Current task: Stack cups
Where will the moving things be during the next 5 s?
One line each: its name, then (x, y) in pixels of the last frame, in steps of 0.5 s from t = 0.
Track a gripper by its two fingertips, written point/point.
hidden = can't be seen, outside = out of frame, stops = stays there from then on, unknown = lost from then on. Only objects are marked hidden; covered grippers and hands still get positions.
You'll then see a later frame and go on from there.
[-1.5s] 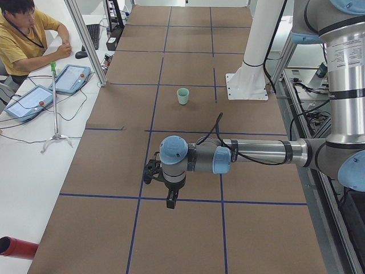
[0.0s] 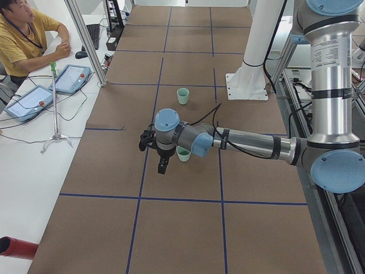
light green cup: (184, 152) (184, 152) (184, 152) (183, 152) (183, 151) (182, 149) (178, 135) (180, 116) (181, 98) (183, 86) (183, 86)
robot gripper: (161, 174)/(163, 169) (169, 163)/(170, 158) (177, 152)/(178, 147) (180, 148)/(180, 144) (182, 146)/(182, 143) (183, 143)/(183, 140) (180, 129)/(180, 127) (180, 110)/(181, 108) (181, 91)/(182, 89) (181, 78)/(183, 77) (181, 79)/(183, 77)

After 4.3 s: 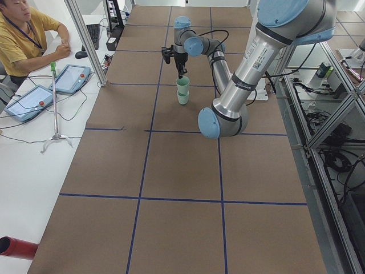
light green cup: (182, 86) (183, 86) (184, 87) (183, 91) stops
robot gripper: (181, 78)/(182, 77) (181, 79)/(183, 77) (181, 79)/(183, 77) (181, 81)/(184, 77) (178, 88)/(181, 84) (171, 102)/(172, 98) (166, 121)/(167, 118) (165, 152)/(167, 149) (163, 183)/(168, 181) (170, 199)/(173, 196) (178, 205)/(180, 201)

